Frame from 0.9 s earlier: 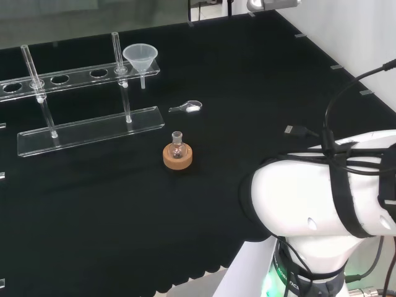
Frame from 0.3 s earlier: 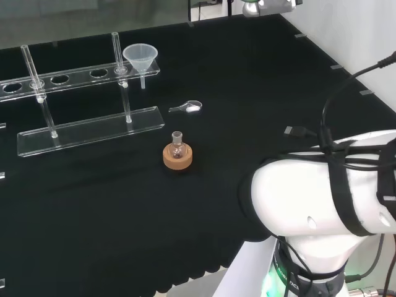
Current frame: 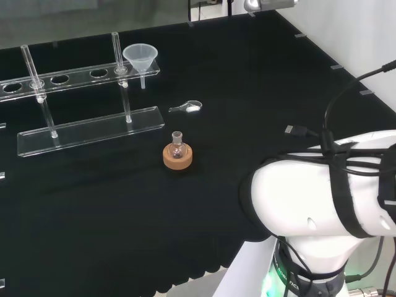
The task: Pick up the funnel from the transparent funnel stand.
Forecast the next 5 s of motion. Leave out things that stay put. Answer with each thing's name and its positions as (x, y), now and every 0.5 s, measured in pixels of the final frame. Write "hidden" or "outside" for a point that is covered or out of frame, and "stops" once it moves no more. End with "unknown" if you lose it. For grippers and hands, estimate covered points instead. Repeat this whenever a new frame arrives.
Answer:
robot's hand: outside outside outside outside outside (146, 2) (135, 31) (132, 43) (135, 48) (136, 52) (136, 55)

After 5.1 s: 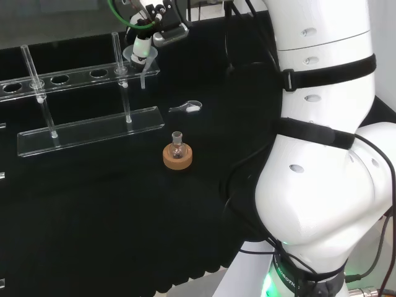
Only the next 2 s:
translucent plastic funnel: (141, 59) (141, 57) (140, 55) (138, 41) (137, 24)
robot's hand: (137, 55) (140, 56) (144, 56) (140, 39) (141, 22)

